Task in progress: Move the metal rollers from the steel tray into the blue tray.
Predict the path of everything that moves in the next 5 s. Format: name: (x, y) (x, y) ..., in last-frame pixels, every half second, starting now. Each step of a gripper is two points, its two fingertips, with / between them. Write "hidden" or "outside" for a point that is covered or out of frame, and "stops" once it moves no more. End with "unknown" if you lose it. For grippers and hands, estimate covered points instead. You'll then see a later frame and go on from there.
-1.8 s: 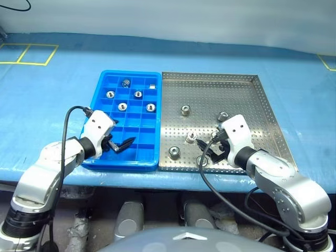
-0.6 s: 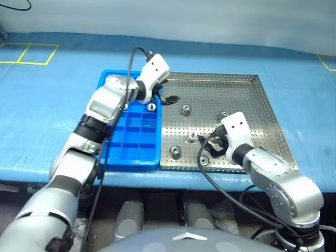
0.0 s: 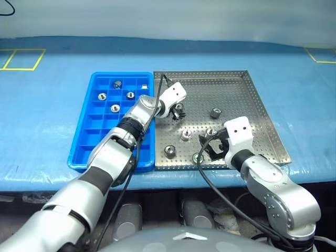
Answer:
metal roller: (179, 109) (176, 107) (130, 99) hidden hidden hidden hidden (94, 124) stops
metal roller: (186, 135) (183, 134) hidden hidden hidden hidden (190, 136) (186, 134) (186, 131) (181, 117) (149, 103)
metal roller: (170, 151) (167, 151) (173, 152) (177, 151) (177, 151) (176, 151) (174, 152) (170, 151) (170, 151) (170, 151) (173, 151)
metal roller: (216, 113) (212, 112) (221, 115) (226, 117) (227, 117) (225, 117) (221, 115) (215, 113) (215, 113) (215, 112) (219, 114)
metal roller: (211, 133) (208, 132) (215, 135) (220, 137) (221, 138) (219, 137) (215, 134) (210, 133) (210, 133) (210, 133) (214, 135)
metal roller: (198, 158) (195, 157) (201, 160) (204, 161) (205, 161) (204, 160) (202, 160) (197, 158) (197, 158) (197, 158) (200, 159)
left gripper: (178, 103)/(185, 115) (176, 103)/(179, 111) (127, 96)/(134, 99) (105, 105)/(114, 107) (93, 110)/(116, 110) (126, 102)/(148, 111) (184, 101)/(191, 123) (189, 121)/(197, 140) (188, 124)/(193, 136) (182, 113)/(186, 122) (148, 100)/(156, 106)
right gripper: (198, 135)/(220, 128) (199, 133)/(221, 127) (177, 136)/(198, 125) (167, 138)/(187, 124) (170, 137)/(190, 124) (182, 136)/(203, 124) (193, 137)/(216, 125) (198, 137)/(221, 128) (199, 137)/(221, 128) (198, 135)/(221, 126) (183, 134)/(205, 122)

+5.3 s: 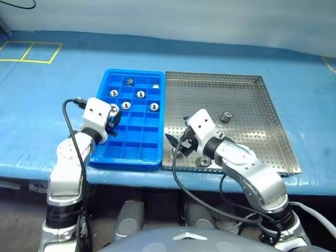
metal roller: hidden (113, 116) (111, 117) hidden hidden (94, 124) (92, 124) hidden hidden (118, 114) (118, 113)
metal roller: (113, 110) (110, 121) (119, 129) (119, 134) (112, 138) hidden hidden (113, 136) (123, 131) (128, 130) (128, 130)
metal roller: (177, 152) (180, 152) (179, 152) (178, 152) (171, 152) (169, 149) (170, 143) (149, 110) (110, 121) (111, 139) hidden
metal roller: (226, 117) (233, 120) (230, 119) (228, 118) (217, 114) (214, 112) (212, 111) (219, 114) (232, 119) (237, 122) (238, 122)
metal roller: (220, 138) (226, 140) (223, 139) (221, 138) (211, 134) (208, 133) (207, 132) hidden (224, 139) (229, 142) (229, 142)
metal roller: (205, 161) (209, 163) (207, 162) (207, 162) hidden (197, 157) (195, 156) hidden hidden hidden hidden
left gripper: (110, 108)/(121, 111) (108, 116)/(118, 118) (119, 119)/(131, 126) (143, 103)/(160, 120) (177, 130)/(173, 152) (177, 144)/(167, 161) (175, 141)/(171, 151) (149, 105)/(156, 113) (107, 116)/(116, 119) (103, 135)/(117, 137) (97, 130)/(125, 134)
right gripper: (165, 134)/(183, 118) (157, 137)/(173, 119) (161, 139)/(178, 122) (172, 139)/(191, 124) (185, 145)/(205, 132) (182, 144)/(203, 134) (182, 144)/(203, 134) (171, 143)/(189, 126) (150, 146)/(164, 124) (142, 151)/(154, 128) (149, 146)/(162, 125)

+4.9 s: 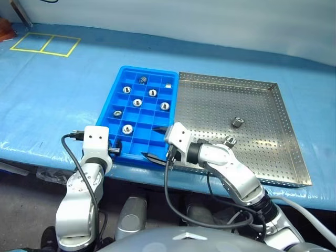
metal roller: (118, 113) hidden (99, 121) (101, 120) (100, 120) (106, 118) (113, 115) (113, 116) (106, 119) (101, 121) (102, 120)
metal roller: (128, 130) hidden (113, 135) (113, 135) (112, 135) hidden (124, 131) (125, 130) hidden (114, 135) (114, 135)
metal roller: hidden (107, 141) (95, 151) (93, 153) (92, 154) (98, 151) hidden hidden (97, 152) (93, 154) (94, 154)
metal roller: (238, 122) hidden (222, 115) (222, 114) (218, 110) (164, 98) (143, 110) (144, 118) (138, 122) (134, 123) (134, 122)
metal roller: (229, 142) hidden (215, 135) (216, 135) (215, 135) hidden (227, 141) (228, 142) (221, 139) (217, 136) (209, 129)
metal roller: hidden (210, 163) (203, 160) (202, 160) (201, 159) (206, 162) hidden hidden (206, 163) (202, 160) (203, 160)
left gripper: (90, 135)/(119, 139) (123, 107)/(148, 116) (156, 116)/(176, 130) (165, 124)/(183, 141) (162, 124)/(180, 140) (127, 124)/(149, 132) (117, 128)/(141, 134) (128, 125)/(151, 134) (148, 121)/(169, 135) (154, 121)/(174, 135) (150, 122)/(170, 135)
right gripper: (141, 153)/(152, 129) (182, 118)/(203, 109) (207, 113)/(227, 110) (213, 112)/(227, 112) (212, 108)/(224, 108) (159, 98)/(169, 94) (138, 112)/(148, 107) (147, 117)/(162, 111) (189, 118)/(209, 110) (206, 136)/(223, 129) (202, 130)/(214, 124)

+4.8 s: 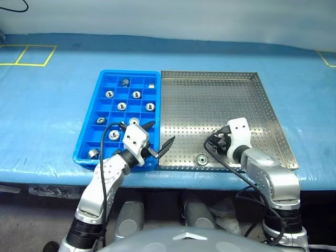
metal roller: (101, 120) (102, 120) (107, 118) (111, 117) (114, 115) (115, 116) (116, 116) (117, 115) (114, 116) (109, 117) (109, 117)
metal roller: (114, 135) hidden (120, 133) (123, 132) (125, 131) (126, 131) (128, 130) (130, 129) (127, 130) (122, 131) (122, 131)
metal roller: (93, 154) (95, 153) (98, 151) hidden hidden hidden hidden (111, 146) (108, 147) (103, 149) (103, 149)
metal roller: (134, 122) (135, 122) (139, 121) (143, 121) (145, 120) (147, 120) (148, 119) (149, 118) (147, 119) (142, 120) (142, 120)
metal roller: (218, 138) (196, 115) (160, 112) (150, 128) (156, 133) (158, 134) (160, 132) (162, 131) (160, 132) (155, 133) (155, 133)
metal roller: (202, 160) (203, 160) hidden hidden (209, 164) (211, 164) (212, 160) (215, 158) (214, 160) (210, 161) (211, 163)
left gripper: (155, 121)/(175, 136) (143, 122)/(163, 134) (125, 127)/(148, 137) (123, 130)/(145, 141) (129, 132)/(149, 145) (137, 134)/(155, 150) (142, 134)/(160, 151) (146, 134)/(163, 152) (152, 133)/(169, 152) (161, 131)/(178, 152) (162, 130)/(180, 152)
right gripper: (211, 139)/(223, 133) (188, 117)/(201, 112) (153, 116)/(165, 109) (146, 132)/(156, 125) (150, 134)/(162, 129) (172, 132)/(189, 126) (190, 140)/(209, 136) (201, 147)/(220, 145) (202, 151)/(221, 150) (200, 157)/(219, 155) (204, 160)/(220, 157)

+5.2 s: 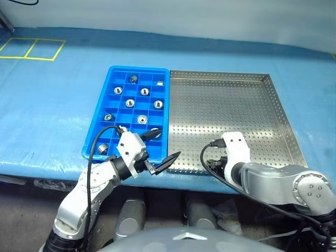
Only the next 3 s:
metal roller: (109, 117) (110, 116) (114, 115) (120, 112) (120, 112) (120, 112) hidden
metal roller: (122, 131) (123, 131) (127, 129) (132, 127) (132, 127) (130, 128) (124, 129)
metal roller: (103, 149) (103, 148) hidden (112, 142) (112, 142) (112, 142) hidden
metal roller: (142, 120) (143, 119) (147, 118) (152, 117) (152, 117) (149, 117) (143, 118)
metal roller: (155, 133) (156, 132) (156, 132) hidden (164, 131) (162, 131) (156, 131)
metal roller: (212, 164) (189, 126) (153, 118) (140, 134) (142, 141) (141, 145) (136, 146)
left gripper: (162, 130)/(181, 152) (150, 125)/(170, 143) (123, 127)/(146, 139) (112, 132)/(136, 143) (116, 122)/(140, 135) (115, 110)/(139, 121) (112, 108)/(136, 115)
right gripper: (207, 162)/(220, 159) (184, 127)/(195, 121) (149, 122)/(158, 114) (137, 132)/(147, 124) (144, 129)/(159, 117) (169, 118)/(188, 110) (202, 122)/(226, 118)

